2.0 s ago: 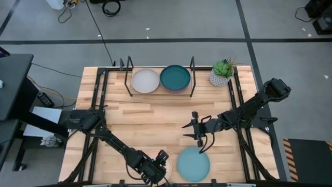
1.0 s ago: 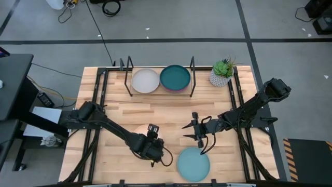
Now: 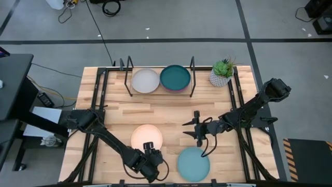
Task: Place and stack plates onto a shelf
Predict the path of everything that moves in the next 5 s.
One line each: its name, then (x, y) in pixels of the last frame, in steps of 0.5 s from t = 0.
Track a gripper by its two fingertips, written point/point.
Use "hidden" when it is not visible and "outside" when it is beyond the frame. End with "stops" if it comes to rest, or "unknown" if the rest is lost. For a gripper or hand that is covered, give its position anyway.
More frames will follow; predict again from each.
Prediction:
peach plate: (147, 139) (147, 139) (147, 139) (146, 139) (149, 128) (154, 115) (158, 104) (157, 92) (148, 79) stops
robot's left gripper: (157, 156)/(158, 164) (163, 158)/(163, 168) (152, 152)/(154, 159) (147, 154)/(147, 157) (149, 148)/(149, 149) (157, 130)/(157, 131) (157, 122)/(157, 122) (162, 111)/(162, 112) (155, 88)/(155, 89) (151, 90)/(151, 91) (152, 84)/(154, 89)

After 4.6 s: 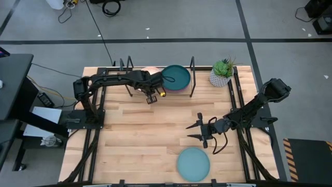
light blue plate: (193, 164) (193, 164) (193, 164) (193, 164) (193, 164) (193, 164) (193, 164) (193, 164) (193, 164) (193, 164) (195, 157)
robot's left gripper: (151, 90)/(151, 91) (153, 82)/(155, 88) (163, 113)/(162, 118) (175, 129)/(173, 134) (171, 134)/(169, 139) (170, 143)/(168, 148) (169, 146)/(168, 151) (173, 142)/(173, 148) (174, 141)/(174, 146) stops
robot's right gripper: (187, 135)/(186, 129) (187, 136)/(186, 129) (187, 134)/(186, 128) (188, 134)/(187, 127) (189, 130)/(189, 123) (187, 130)/(187, 123) (187, 141)/(185, 135) (194, 153)/(191, 146) (197, 160)/(193, 150) (198, 158)/(193, 148) (197, 151)/(193, 143)

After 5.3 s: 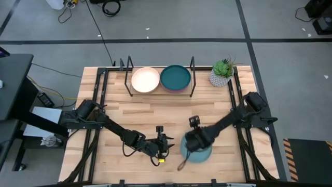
light blue plate: (196, 147) (196, 145) (197, 144) (197, 144) (197, 144) (196, 144) (185, 132) (172, 116) (161, 102) (155, 92) (149, 81)
robot's left gripper: (174, 139)/(174, 144) (174, 139)/(174, 145) (176, 132)/(176, 137) (177, 132)/(177, 137) (180, 144)/(178, 149) (182, 143)/(179, 147) (180, 145)/(179, 146) (171, 136)/(171, 137) (161, 110)/(161, 111) (154, 87)/(154, 87) (153, 88)/(153, 88)
robot's right gripper: (196, 133)/(193, 125) (197, 141)/(194, 132) (205, 155)/(201, 146) (210, 156)/(205, 148) (214, 154)/(209, 146) (216, 155)/(211, 147) (215, 155)/(211, 147) (202, 139)/(201, 131) (198, 136)/(197, 128) (198, 138)/(196, 130) (197, 139)/(195, 131)

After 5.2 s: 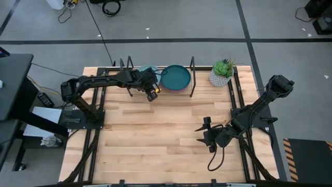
robot's left gripper: (153, 87)/(153, 88) (153, 86)/(155, 90) (157, 79)/(160, 83) (156, 73)/(158, 78) (156, 72)/(158, 77) (164, 98)/(165, 104) (155, 110)/(155, 116) (142, 112)/(142, 118) (134, 111)/(133, 117) (130, 115)/(129, 120) (129, 115)/(128, 120)
robot's right gripper: (197, 139)/(195, 132) (196, 140)/(195, 132) (196, 140)/(195, 132) (196, 140)/(195, 133) (197, 140)/(195, 133) (199, 135)/(198, 128) (200, 125)/(199, 118) (205, 115)/(205, 109) (214, 104)/(214, 98) (210, 105)/(211, 99) (209, 109)/(209, 103)

